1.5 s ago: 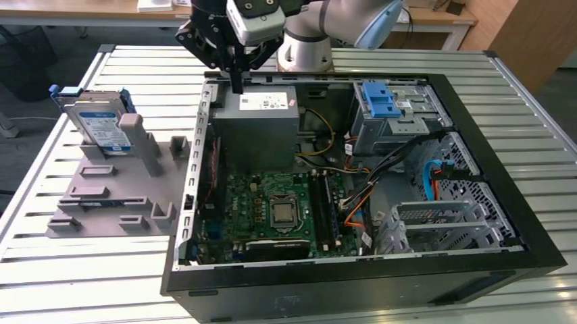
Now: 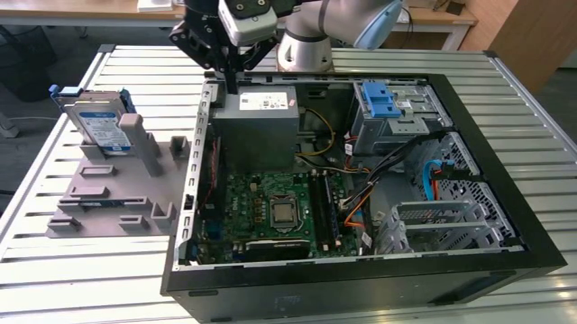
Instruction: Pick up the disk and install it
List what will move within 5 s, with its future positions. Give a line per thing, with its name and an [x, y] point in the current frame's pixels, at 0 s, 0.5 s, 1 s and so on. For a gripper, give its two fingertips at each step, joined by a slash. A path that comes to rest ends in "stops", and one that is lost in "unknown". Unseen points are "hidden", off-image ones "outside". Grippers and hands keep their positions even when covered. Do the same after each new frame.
gripper: [236, 92]/[236, 92] [234, 92]/[234, 92] [232, 92]/[232, 92] [230, 92]/[230, 92] [228, 93]/[227, 93] [224, 93]/[223, 93] [220, 93]/[219, 93] [216, 93]/[215, 93] [210, 92]/[210, 92] [206, 92]/[205, 92] [205, 92]/[204, 92]

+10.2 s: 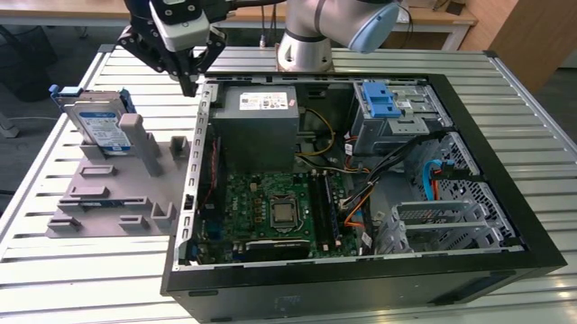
gripper: [194, 94]/[194, 94] [193, 95]/[193, 95] [191, 95]/[191, 95] [190, 96]/[190, 96] [189, 96]/[189, 96] [188, 97]/[188, 97] [187, 97]/[186, 97] [185, 97]/[185, 97] [181, 97]/[181, 97] [176, 97]/[176, 97] [174, 97]/[173, 97]

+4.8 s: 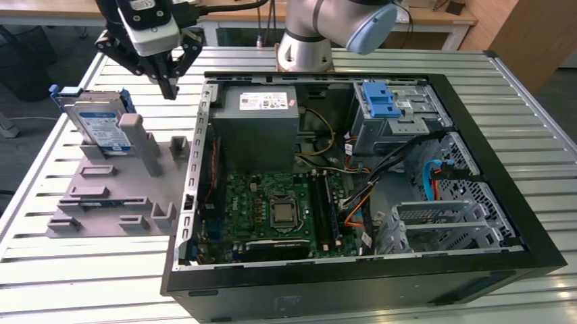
gripper: [175, 97]/[174, 97] [173, 97]/[173, 97] [173, 97]/[172, 97] [171, 97]/[170, 97] [168, 98]/[168, 98] [166, 98]/[165, 98] [163, 98]/[163, 98] [158, 98]/[157, 98] [148, 96]/[147, 96] [138, 95]/[138, 95] [133, 94]/[132, 94]

